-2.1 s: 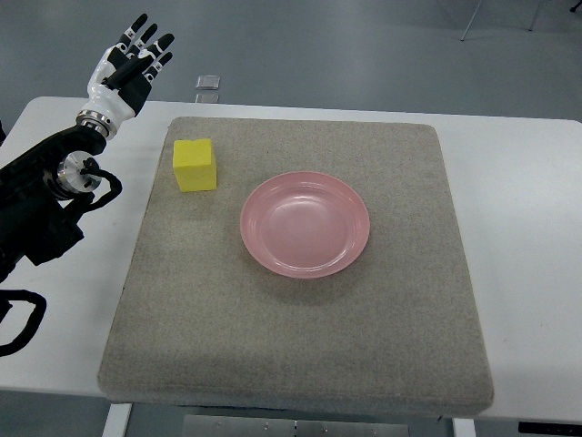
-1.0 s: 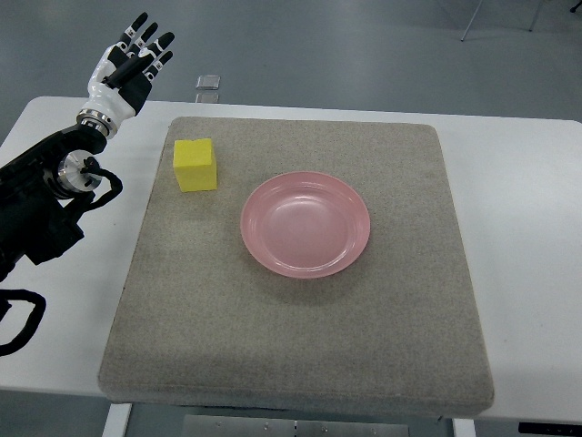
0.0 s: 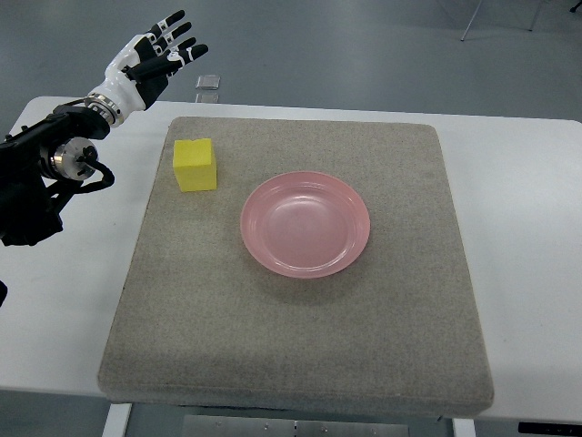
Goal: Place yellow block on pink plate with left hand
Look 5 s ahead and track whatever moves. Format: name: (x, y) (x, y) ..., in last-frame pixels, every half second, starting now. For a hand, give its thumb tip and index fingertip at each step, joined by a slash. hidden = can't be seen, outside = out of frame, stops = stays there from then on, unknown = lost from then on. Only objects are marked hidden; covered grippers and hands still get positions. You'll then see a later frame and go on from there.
yellow block: (195, 165) (195, 165) (195, 165) (195, 165) (195, 165) (191, 161) (188, 156) (188, 152) (229, 155) (281, 171) (296, 195)
left robot hand: (206, 48)/(184, 12) (213, 74)/(205, 19) (206, 110)/(216, 49) (197, 148)/(221, 90) (187, 185)/(225, 132) (189, 179)/(218, 138) (190, 172)/(211, 143) (195, 166)/(209, 147) (233, 170)/(250, 152) (283, 189)/(302, 171) (296, 214)/(317, 197)

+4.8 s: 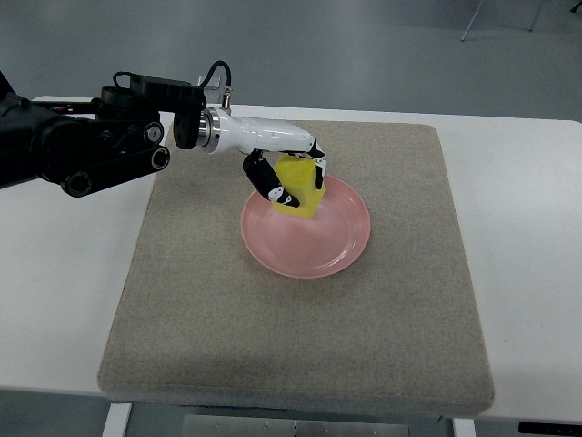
yellow block: (298, 186) (295, 206) (297, 210) (296, 210) (292, 207) stops
left robot hand: (298, 205)/(318, 188) (295, 224)/(315, 209) (296, 229)/(322, 209) (277, 226)/(334, 179) (223, 179)/(269, 126) (201, 142)/(225, 89) (188, 109)/(187, 56) (176, 75)/(149, 23) (166, 51)/(127, 8) (151, 40)/(115, 9) (136, 33)/(102, 7)

